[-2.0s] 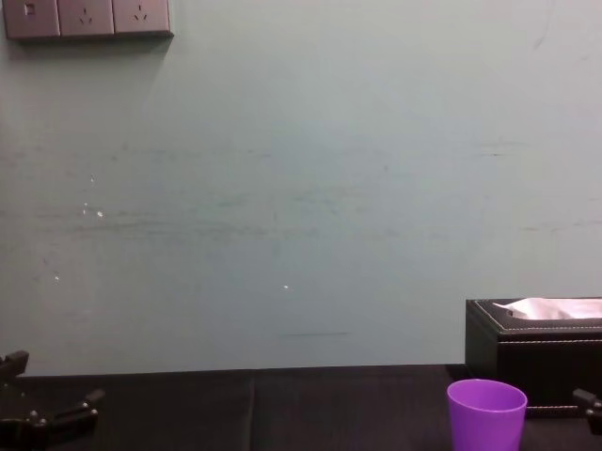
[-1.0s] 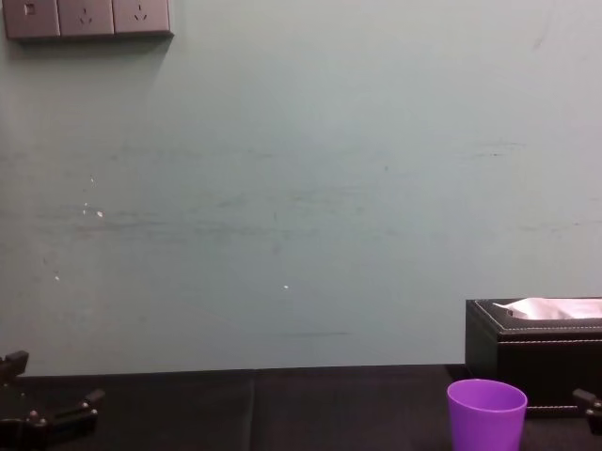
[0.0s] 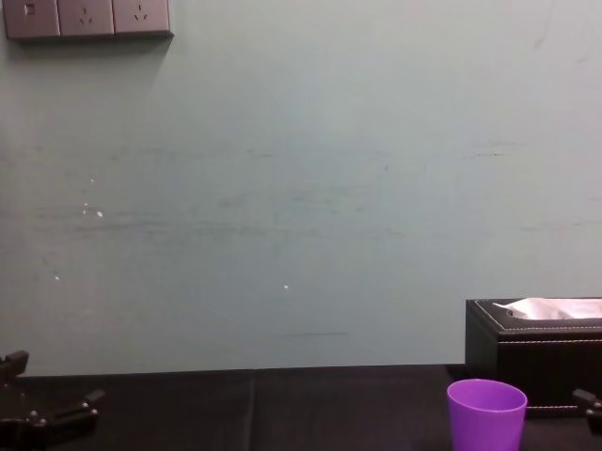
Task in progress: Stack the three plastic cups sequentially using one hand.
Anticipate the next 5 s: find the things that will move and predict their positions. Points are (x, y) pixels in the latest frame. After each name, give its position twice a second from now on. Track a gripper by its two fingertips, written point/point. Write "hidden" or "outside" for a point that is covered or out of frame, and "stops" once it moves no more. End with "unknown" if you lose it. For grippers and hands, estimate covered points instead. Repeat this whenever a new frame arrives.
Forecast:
right gripper: (577, 396)/(600, 365) (579, 380)/(600, 350) outside outside outside outside outside outside outside outside outside

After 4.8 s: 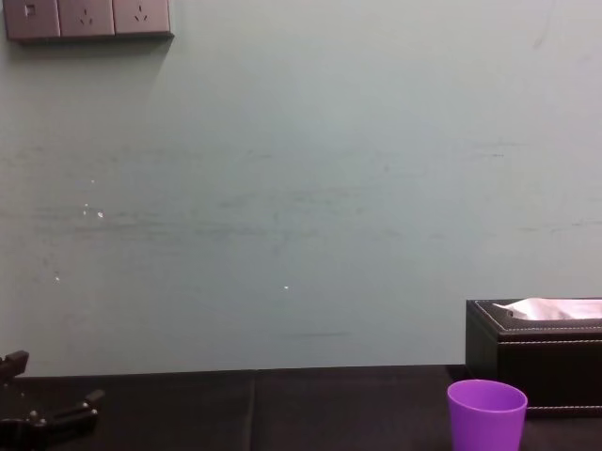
yellow-green plastic cup: hidden hidden (585, 449) (555, 430) (524, 345) (508, 328) (497, 329) (491, 335) (489, 345) (488, 355) (487, 376)
right gripper: outside outside outside outside (484, 335)/(523, 311) (476, 335)/(513, 312) (464, 335)/(500, 313) (459, 341)/(494, 319) (458, 351)/(493, 328) (456, 361)/(491, 337) (456, 366)/(491, 341)

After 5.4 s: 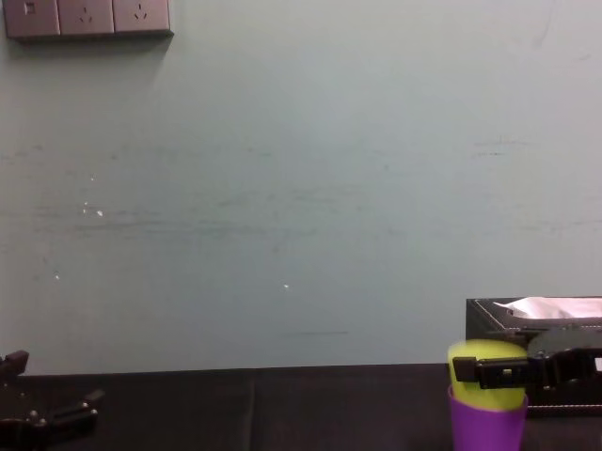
yellow-green plastic cup: (487, 395) (486, 420) stops
right gripper: (455, 369)/(490, 343) (454, 370)/(493, 341) (475, 397)/(513, 369) (495, 424)/(534, 397) (515, 449)/(554, 425) outside outside outside outside outside outside

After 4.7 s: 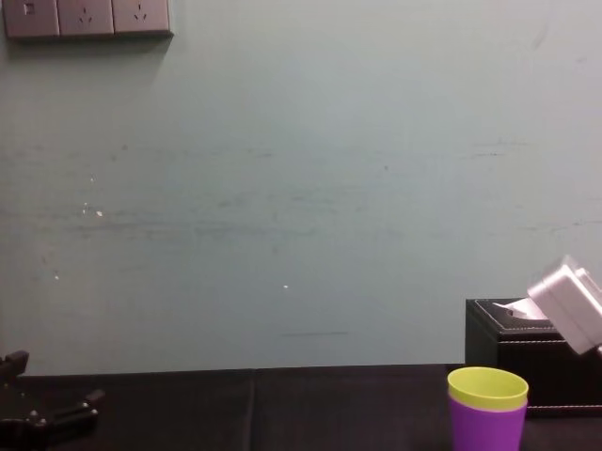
blue plastic cup: hidden hidden hidden hidden (435, 313) (455, 311) (475, 309) (489, 323) (491, 331) (490, 341) (489, 354)
right gripper: outside outside outside outside (411, 319)/(439, 294) (432, 317)/(460, 293) (452, 316)/(481, 291) (464, 329)/(493, 304) (468, 336)/(496, 311) (467, 348)/(495, 322) (466, 363)/(494, 335)

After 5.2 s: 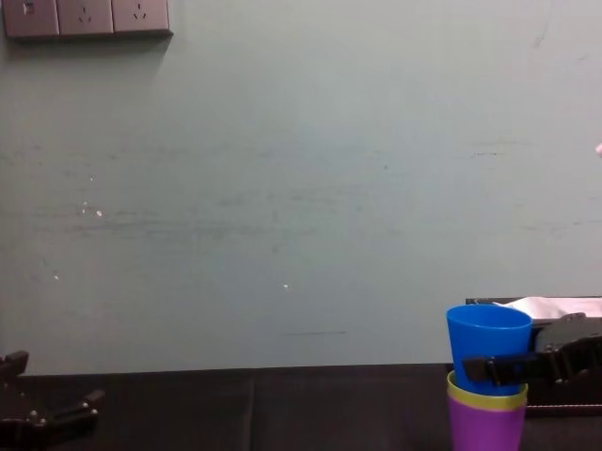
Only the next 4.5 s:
blue plastic cup: (489, 360) (490, 361) (488, 401) (487, 409) stops
right gripper: (466, 369)/(494, 341) (466, 371)/(495, 341) (462, 366)/(497, 334) (479, 328)/(519, 296) (514, 329)/(572, 300) (548, 361)/(600, 333) (553, 386)/(600, 357) (554, 392)/(600, 363) stops

